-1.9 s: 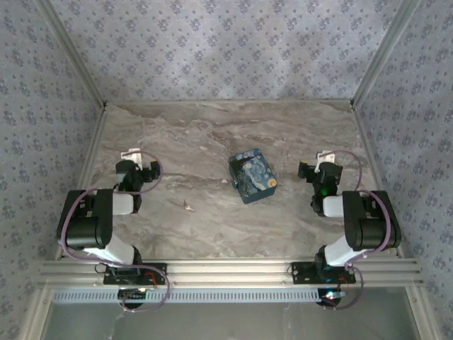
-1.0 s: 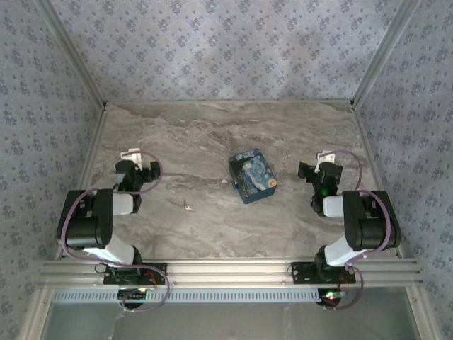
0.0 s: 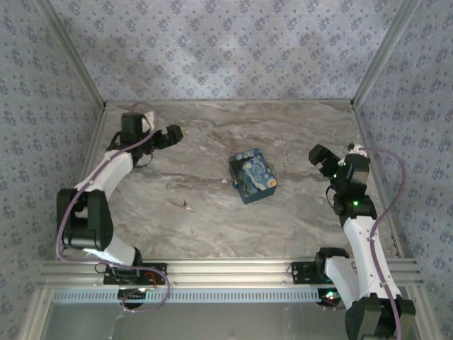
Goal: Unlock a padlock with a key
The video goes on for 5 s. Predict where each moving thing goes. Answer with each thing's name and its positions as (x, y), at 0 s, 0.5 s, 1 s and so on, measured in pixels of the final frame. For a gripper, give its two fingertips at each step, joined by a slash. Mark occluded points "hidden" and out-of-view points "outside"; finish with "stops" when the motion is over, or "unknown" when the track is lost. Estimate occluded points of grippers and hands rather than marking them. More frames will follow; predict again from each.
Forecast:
blue Starry Night tin box: (253, 176) (253, 177) (253, 179) (251, 183) (247, 183) (244, 175) (241, 167) stops
robot's left gripper: (161, 138)/(180, 131) (219, 138)/(234, 137) (240, 151)/(253, 150) (233, 168)/(246, 167) (223, 176)/(236, 175) (213, 175)/(227, 172) (218, 166)/(232, 162) (216, 165)/(230, 161) (197, 170)/(213, 165) (176, 194)/(192, 187) (178, 204)/(190, 200)
robot's right gripper: (319, 146)/(338, 160) (289, 177)/(304, 190) (273, 192)/(289, 204) (267, 189)/(279, 198) (258, 176)/(270, 184) (247, 162)/(258, 168) (250, 152)/(262, 158) (250, 152)/(266, 160) (259, 147)/(275, 152) (244, 173)/(259, 172) (230, 192)/(246, 188)

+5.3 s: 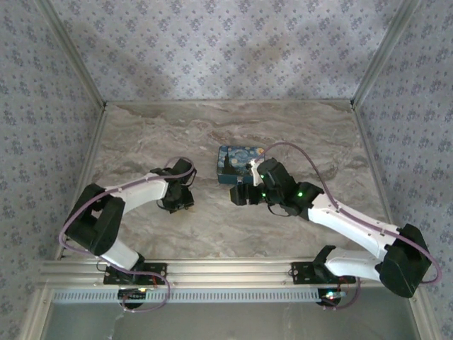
small brass padlock: (188, 208) (188, 208) (190, 186) hidden (226, 148) (232, 149) (232, 149) (230, 149) stops
robot's left gripper: (179, 206)/(188, 203) (184, 201)/(184, 201) (188, 177)/(188, 177) (209, 147)/(209, 147) (225, 142)/(225, 142) (230, 144)/(230, 144) (230, 144)/(230, 144) (229, 146)/(229, 146) (226, 147)/(226, 147) (226, 147)/(226, 147) (221, 145)/(225, 147)
robot's right gripper: (231, 191)/(246, 187) (233, 192)/(248, 189) (236, 188)/(251, 185) (246, 161)/(259, 160) (242, 150)/(246, 148) (237, 144)/(239, 144) (233, 139)/(235, 140) (232, 138)/(232, 138) (230, 139)/(230, 139) stops

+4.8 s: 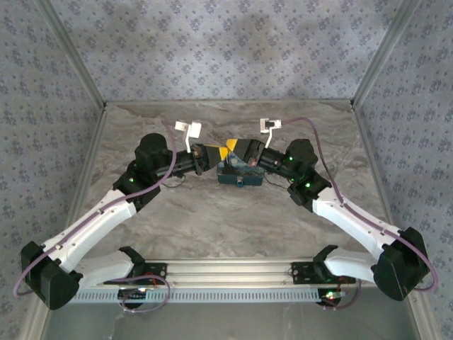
small brass padlock: (228, 149) (229, 150) (229, 151) (230, 150) (229, 147) (230, 147) (234, 148) (236, 147) hidden hidden (233, 135)
small silver keys: (227, 146) (228, 147) (228, 148) (228, 146) (228, 142) (229, 142) (235, 143) (239, 140) (243, 137) (242, 137) (236, 137)
robot's left gripper: (225, 147)/(226, 147) (220, 145)/(222, 146) (228, 150)/(228, 150) (228, 149)/(228, 149) (228, 147)/(228, 147) (227, 145)/(228, 146) (208, 145)/(215, 143) (201, 141)/(210, 137) (212, 130)/(221, 124) (222, 130)/(228, 126) (228, 129)/(229, 128)
robot's right gripper: (228, 139)/(228, 139) (227, 142)/(227, 142) (229, 140)/(229, 140) (230, 140)/(231, 140) (231, 146)/(232, 146) (232, 145)/(232, 145) (241, 143)/(241, 142) (238, 140)/(239, 140) (237, 136)/(237, 136) (236, 137)/(236, 136) (234, 138)/(234, 138)

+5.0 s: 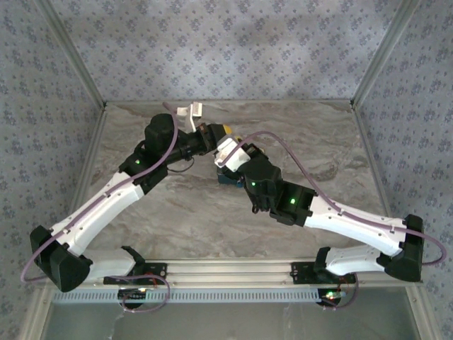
small brass padlock: (233, 135) (228, 135) (225, 136) (230, 137) (235, 139) (236, 139) (236, 140) (235, 140) (236, 140) (234, 141) (229, 154)
small silver keys: (236, 137) (229, 139) (225, 141) (230, 142) (235, 144) (236, 144) (235, 144) (234, 145) (234, 145) (239, 144) (254, 142)
robot's left gripper: (228, 129)/(229, 128) (227, 129)/(227, 129) (222, 134)/(222, 134) (230, 136)/(230, 136) (235, 134)/(235, 134) (235, 133)/(235, 133) (235, 134)/(235, 134) (235, 134)/(235, 134) (234, 136)/(234, 136) (225, 135)/(231, 134) (218, 151)/(227, 150)
robot's right gripper: (233, 138)/(234, 138) (235, 144)/(242, 139) (257, 146)/(268, 143) (245, 144)/(248, 144) (241, 142)/(242, 142) (239, 142)/(239, 141) (237, 141)/(237, 141) (236, 142)/(236, 142) (237, 143)/(237, 143) (242, 144)/(242, 144) (262, 141)/(262, 141)

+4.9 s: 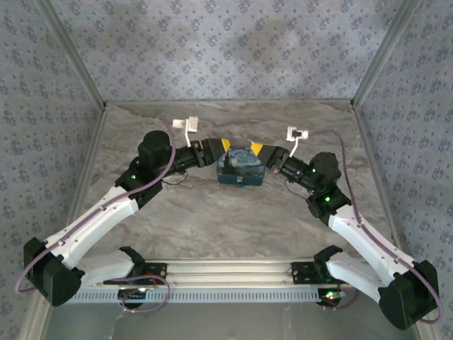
small brass padlock: (229, 146) (226, 184) hidden hidden hidden hidden hidden hidden hidden hidden hidden
small silver keys: (250, 141) (273, 144) hidden hidden hidden hidden hidden hidden hidden hidden hidden
robot's left gripper: (220, 142)/(228, 141) (210, 182)/(224, 179) (219, 185)/(235, 186) (228, 182)/(245, 186) (234, 179)/(251, 185) (238, 179)/(254, 185) (237, 180)/(253, 186) (238, 179)/(254, 185) (242, 179)/(258, 187) (240, 177)/(252, 183) (230, 178)/(245, 182)
robot's right gripper: (254, 143)/(254, 143) (276, 143)/(276, 143) (273, 139)/(273, 139) (268, 135)/(268, 135) (260, 137)/(261, 137) (257, 138)/(257, 138) (275, 130)/(276, 130) (277, 151)/(278, 151) (270, 151)/(270, 151) (267, 153)/(267, 154) (265, 154)/(266, 154)

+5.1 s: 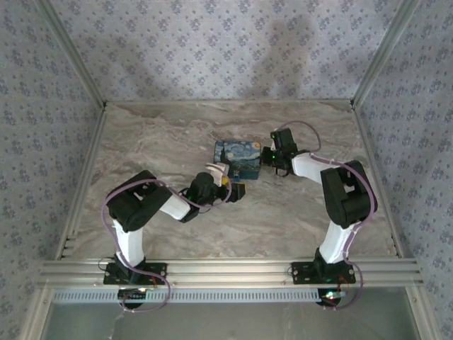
blue Starry Night tin box: (237, 159) (232, 159) stops
robot's left gripper: (229, 178)/(245, 183) (233, 177)/(251, 184) (232, 174)/(245, 179) (232, 174)/(242, 176) (235, 178)/(245, 180) (236, 175)/(246, 177) (233, 176)/(240, 176) (232, 177)/(236, 177) (231, 177)/(232, 177) (230, 179)/(231, 179) (229, 180)/(230, 180)
robot's right gripper: (264, 154)/(265, 154) (259, 155)/(260, 155) (257, 155)/(257, 155) (257, 154)/(257, 154) (256, 155)/(257, 155) (256, 155)/(256, 155) (255, 156)/(255, 156) (255, 157)/(255, 158) (255, 157)/(256, 157) (261, 155)/(261, 155) (269, 163)/(270, 163)

